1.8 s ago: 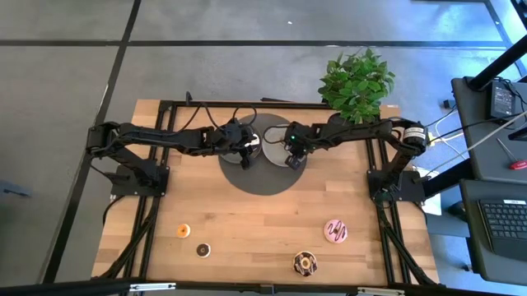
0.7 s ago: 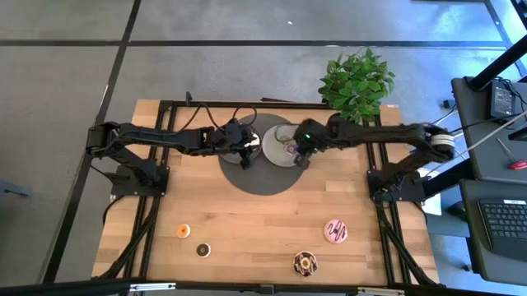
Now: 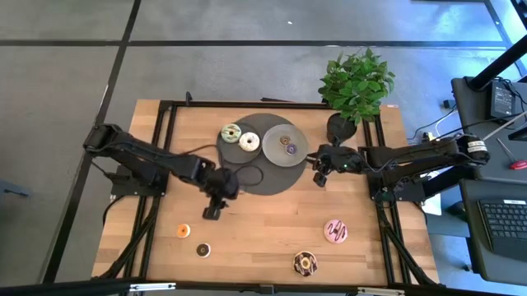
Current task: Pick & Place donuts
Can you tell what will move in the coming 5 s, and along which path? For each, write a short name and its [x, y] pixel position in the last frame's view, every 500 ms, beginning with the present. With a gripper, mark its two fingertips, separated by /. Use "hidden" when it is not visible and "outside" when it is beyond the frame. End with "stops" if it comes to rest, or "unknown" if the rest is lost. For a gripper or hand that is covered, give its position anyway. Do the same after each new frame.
robot's left gripper: [230, 199]/[228, 206] [225, 211]/[222, 218] [233, 213]/[231, 220] [233, 211]/[231, 220] [221, 207]/[220, 219] [197, 215]/[195, 225] [189, 219]/[186, 227] [187, 223]/[184, 230] [187, 222]/[184, 229] [184, 228]/[183, 230] [214, 221]/[214, 221]

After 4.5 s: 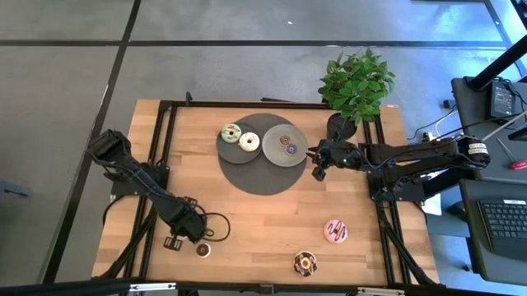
robot's left gripper: [184, 228]/[183, 230] [214, 221]/[214, 221] [266, 158]/[267, 158] [276, 146]/[276, 146] [278, 147]/[278, 147] [277, 148]/[278, 148] [278, 146]/[278, 146] [277, 144]/[278, 144] [276, 141]/[277, 141] [275, 138]/[278, 141] [272, 130]/[275, 134]

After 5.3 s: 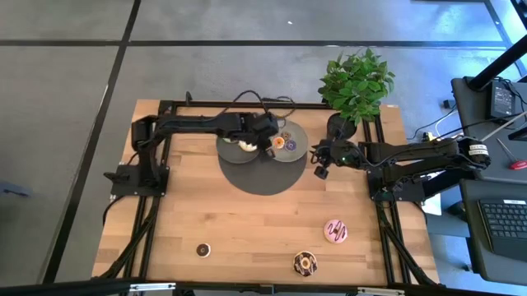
robot's left gripper: [267, 139]/[269, 143] [273, 184]/[273, 189] [294, 202]/[293, 207] [309, 227]/[306, 235] [307, 238]/[303, 249] [306, 248]/[303, 257] [305, 248]/[303, 257] [307, 253]/[304, 260] [306, 255]/[304, 261] [305, 257]/[305, 258] [302, 246]/[302, 246]
robot's right gripper: [310, 151]/[312, 147] [305, 166]/[306, 161] [306, 181]/[306, 172] [305, 179]/[306, 170] [306, 176]/[306, 168] stops

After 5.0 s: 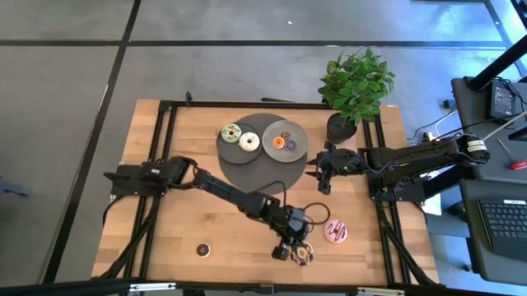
large chocolate drizzled donut: [302, 253] [277, 199] [255, 171] [238, 148] [239, 148] [237, 150] stops
robot's left gripper: [302, 246]/[302, 246] [275, 191]/[275, 191] [237, 146]/[237, 146] [233, 146]/[233, 146] [235, 143]/[235, 143] [230, 145]/[230, 145] [230, 148]/[231, 148] [229, 145]/[232, 149] [245, 163]/[246, 169] [227, 232]/[223, 239] [209, 244]/[205, 251]

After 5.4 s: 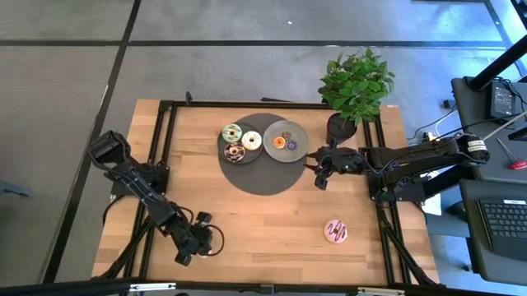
small dark chocolate donut: [203, 250] [213, 247] [222, 244] [247, 208] [269, 176] stops
robot's left gripper: [209, 242]/[206, 250] [206, 245]/[204, 252] [223, 241]/[223, 242] [257, 186]/[257, 186] [268, 173]/[268, 173] [269, 172]/[270, 173] [270, 169]/[271, 173] [266, 165]/[268, 171] [253, 158]/[255, 165] [247, 157]/[249, 163] [247, 157]/[249, 164]
robot's right gripper: [304, 164]/[306, 156] [304, 164]/[306, 156] [303, 163]/[306, 155] [300, 160]/[302, 151] [299, 157]/[302, 148] [300, 156]/[303, 147] [300, 156]/[303, 147] [299, 156]/[302, 147] [291, 160]/[293, 151] [273, 168]/[272, 160] [269, 172]/[268, 164]

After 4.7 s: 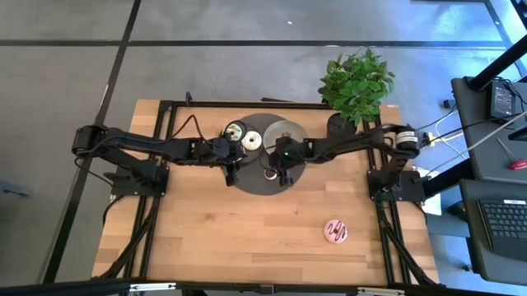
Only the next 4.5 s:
small dark chocolate donut: [270, 173] [270, 173] [270, 173] [271, 169] [285, 136] [289, 136] [287, 140] stops
robot's right gripper: [270, 171]/[269, 163] [269, 172]/[269, 164] [270, 173]/[269, 167] [270, 170]/[270, 166] [281, 137]/[281, 135] [288, 135]/[288, 133] [286, 139]/[287, 137] [287, 140]/[287, 138] [286, 141]/[287, 136] [287, 140]/[289, 132]

